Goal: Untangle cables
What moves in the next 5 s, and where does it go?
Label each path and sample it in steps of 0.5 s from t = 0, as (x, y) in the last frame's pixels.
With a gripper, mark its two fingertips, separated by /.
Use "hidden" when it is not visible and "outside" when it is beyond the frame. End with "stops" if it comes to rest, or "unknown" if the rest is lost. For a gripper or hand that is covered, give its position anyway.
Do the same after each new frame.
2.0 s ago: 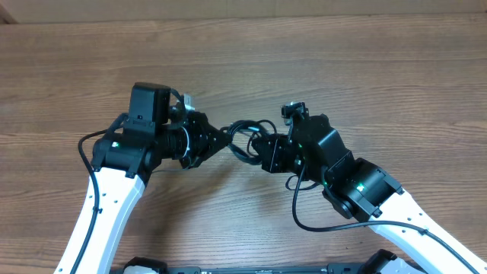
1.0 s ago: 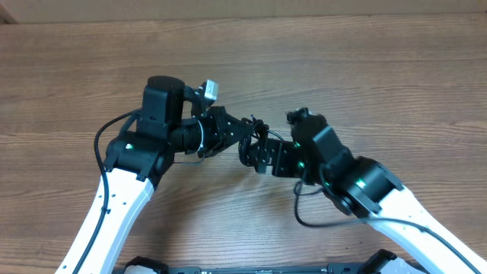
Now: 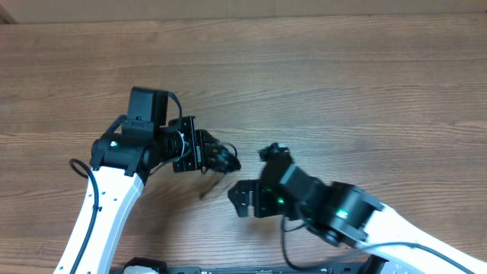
black cable bundle: (221, 161) (211, 170) (213, 166) stops
robot's left gripper: (218, 142)/(218, 142) (210, 160)/(210, 159) (211, 152)/(211, 152) (210, 152)/(210, 152) (189, 160)/(197, 138) (164, 178)/(194, 150) (181, 179)/(203, 160) (207, 184)/(224, 170) (203, 178)/(227, 166) (200, 145)/(222, 152) (207, 156)/(215, 159)
robot's right gripper: (236, 194)/(273, 189) (229, 190)/(266, 189) (211, 194)/(236, 199) (213, 179)/(234, 184) (218, 171)/(238, 178) (235, 164)/(268, 177) (290, 163)/(323, 182) (311, 177)/(345, 197) stops

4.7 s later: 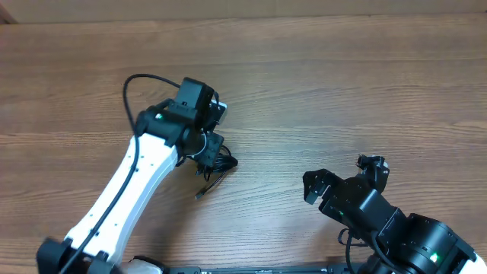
black cable bundle: (215, 167) (215, 164) (217, 162) (230, 166) (243, 169) (253, 166) (263, 155) (267, 151) (253, 137) (237, 122) (220, 119)
robot's left gripper: (200, 146)/(216, 152) (210, 157)/(212, 158) (215, 142)/(215, 142) (218, 146)/(218, 147) (227, 168)/(227, 168) (235, 171)/(235, 171) (250, 146)/(250, 146) (252, 154)/(252, 154) (234, 129)/(234, 129) (216, 114)/(216, 114) (192, 111)/(192, 111)
robot's right gripper: (310, 177)/(344, 196) (310, 177)/(344, 196) (302, 172)/(333, 194) (283, 174)/(314, 182) (291, 179)/(318, 180) (280, 212)/(300, 199) (275, 206)/(298, 193) (276, 175)/(281, 173) (285, 204)/(285, 204) (295, 211)/(295, 211) (317, 207)/(317, 207)

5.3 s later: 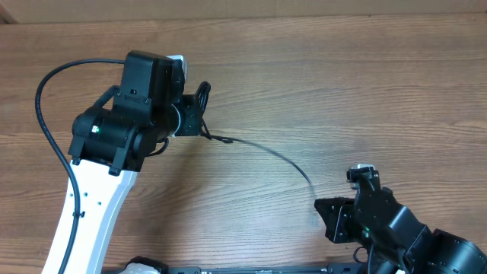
black cable bundle: (208, 119) (220, 126) (247, 145) (262, 155) (244, 156) (229, 152) (251, 151) (272, 151) (269, 150) stops
robot's left gripper: (192, 111)/(192, 111) (208, 115)/(209, 115) (235, 138)/(236, 138) (249, 149)/(249, 149) (243, 155)/(243, 155) (193, 138)/(193, 138) (239, 135)/(240, 135) (258, 142)/(258, 142) (258, 148)/(259, 148) (228, 141)/(230, 141) (200, 139)/(226, 136)
robot's right gripper: (320, 204)/(322, 204) (301, 195)/(328, 192) (293, 172)/(321, 166) (275, 149)/(303, 145) (281, 141)/(281, 141) (331, 135)/(331, 135) (311, 155)/(319, 154) (282, 155)/(305, 147) (276, 126)/(285, 123) (286, 130)/(286, 130) (298, 130)/(298, 130)

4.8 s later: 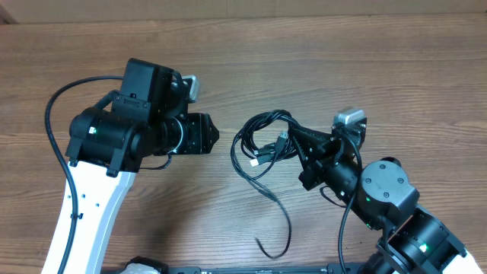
black cable bundle: (264, 149) (274, 144) (263, 148) (223, 161) (254, 151) (258, 151) (262, 153) (273, 147) (280, 147) (278, 170) (277, 194)
robot's left gripper: (198, 137)/(219, 135) (224, 151)/(244, 149) (258, 167)/(263, 166) (218, 170)/(219, 169) (248, 165)/(249, 165) (247, 166)/(247, 166) (256, 177)/(256, 177) (270, 176)/(270, 177) (273, 190)/(273, 190) (250, 165)/(250, 165) (256, 167)/(257, 167)
robot's right gripper: (296, 129)/(296, 129) (306, 129)/(306, 129) (306, 129)/(306, 129) (291, 143)/(291, 143) (282, 173)/(287, 171) (278, 173)/(291, 172) (265, 150)/(286, 147) (277, 127)/(296, 127) (291, 116)/(292, 116) (296, 160)/(297, 160) (282, 185)/(282, 185)

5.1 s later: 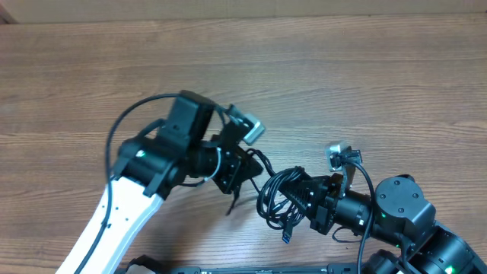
black cable bundle: (278, 195) (277, 190) (275, 186) (279, 182) (279, 188) (281, 191) (283, 193) (280, 193) (276, 193) (280, 186) (288, 173)
robot's left gripper: (262, 172)/(262, 172) (262, 186)/(262, 186) (210, 156)/(248, 165) (212, 140)/(243, 144) (193, 157)/(225, 150) (178, 183)/(213, 168) (177, 181)/(213, 165) (173, 170)/(210, 169) (171, 185)/(209, 190) (184, 193)/(218, 196) (180, 193)/(209, 193)
robot's right gripper: (283, 184)/(283, 184) (279, 177)/(279, 177) (282, 177)/(282, 177) (291, 174)/(291, 174) (294, 179)/(294, 179) (302, 191)/(302, 191) (302, 191)/(302, 191) (297, 185)/(297, 185) (290, 187)/(290, 187) stops

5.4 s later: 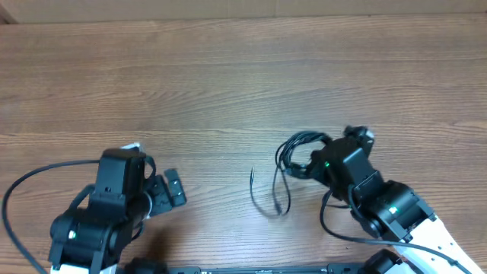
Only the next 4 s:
black cable bundle: (294, 162) (278, 172) (272, 170) (269, 167) (268, 170) (270, 173) (271, 179) (272, 180) (286, 174)
robot's left gripper: (137, 196)/(179, 182) (198, 171)/(228, 173) (239, 177)/(262, 185) (238, 191)/(238, 191) (235, 200)/(253, 160) (258, 185)/(268, 147) (258, 146)/(260, 136) (248, 101)/(252, 72) (239, 94)/(239, 78)
robot's right gripper: (318, 157)/(318, 157) (297, 163)/(297, 163) (275, 176)/(275, 177) (282, 166)/(282, 166) (281, 171)/(281, 171) (281, 175)/(281, 175) (282, 181)/(282, 181) (282, 180)/(282, 180) (294, 170)/(294, 170)

